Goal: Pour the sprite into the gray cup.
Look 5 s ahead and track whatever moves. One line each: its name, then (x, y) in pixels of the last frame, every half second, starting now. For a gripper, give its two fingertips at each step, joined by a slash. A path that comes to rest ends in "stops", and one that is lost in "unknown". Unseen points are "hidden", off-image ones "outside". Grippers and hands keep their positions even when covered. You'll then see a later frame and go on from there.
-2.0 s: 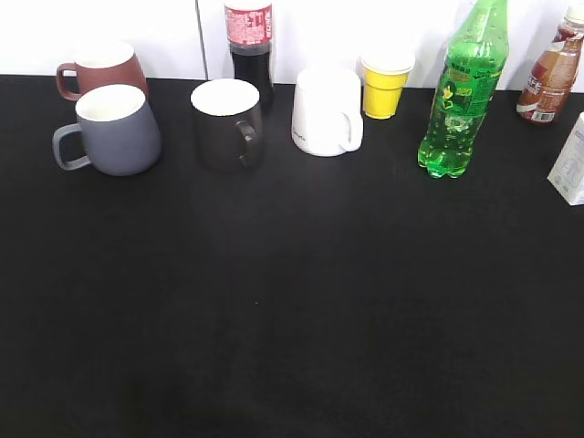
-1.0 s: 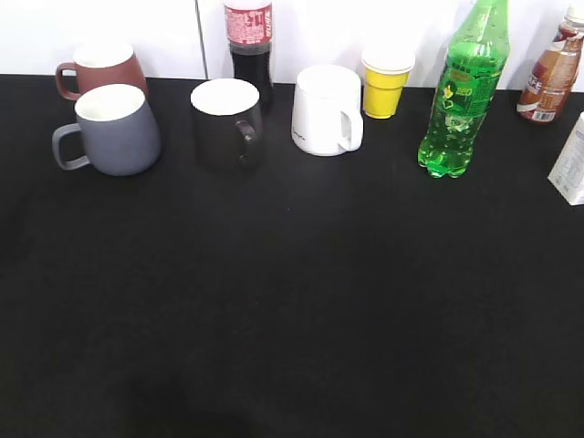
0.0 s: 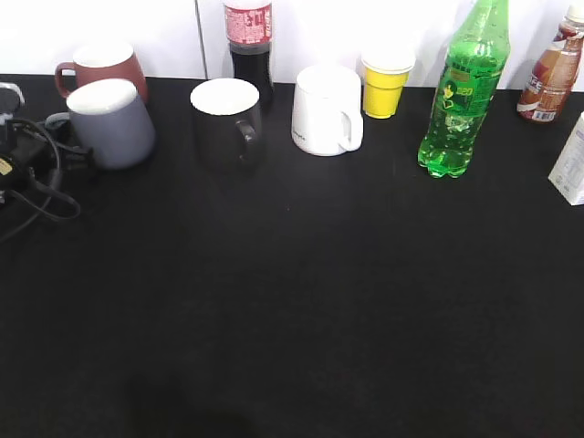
gray mug: (107, 124) (96, 122) (121, 155) (136, 174) (136, 174) (136, 174) (148, 195) (163, 218) (174, 225) stops
green Sprite bottle: (464, 89) (464, 89) (464, 89) (464, 89) (464, 89) (459, 70) (375, 84) (294, 103) (293, 104) (292, 99) (294, 96)
robot's left gripper: (56, 132)/(65, 132) (37, 97)/(40, 97) (94, 130)/(97, 132) (96, 132)/(99, 133) (96, 132)/(99, 134) (96, 132)/(99, 134) (119, 150)/(122, 151) (137, 163)/(139, 165) (151, 167)/(153, 170) stops
robot's right gripper: outside outside outside outside (440, 119)/(497, 118) (431, 114)/(463, 113) (303, 136)/(325, 103) (330, 116)/(341, 76) (333, 88)/(338, 48) (334, 77)/(338, 37) (338, 75)/(342, 35)

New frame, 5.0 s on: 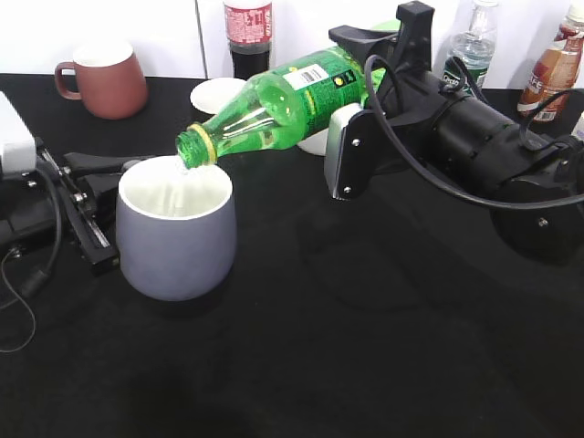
gray mug: (174, 227) (174, 228) (171, 223) (129, 153) (127, 138) (129, 124) stops
green Sprite bottle: (294, 96) (295, 92) (313, 55) (366, 55) (366, 55) (367, 52) (429, 50) (458, 78) (455, 85) stops
robot's left gripper: (152, 168)/(154, 171) (152, 169)/(154, 172) (152, 171)/(154, 173) (78, 120)/(81, 121) (82, 123)/(85, 124) (67, 156)/(85, 159) (30, 141)/(53, 145) (42, 148)/(65, 153) (42, 148)/(65, 153) (28, 222)/(61, 226) outside
robot's right gripper: (338, 75)/(342, 35) (339, 74)/(344, 35) (331, 74)/(354, 36) (325, 69)/(359, 57) (326, 69)/(359, 58) (326, 68)/(359, 56) (377, 58)/(412, 54) (430, 109)/(462, 106) (415, 126)/(462, 121) (452, 175)/(506, 171) outside

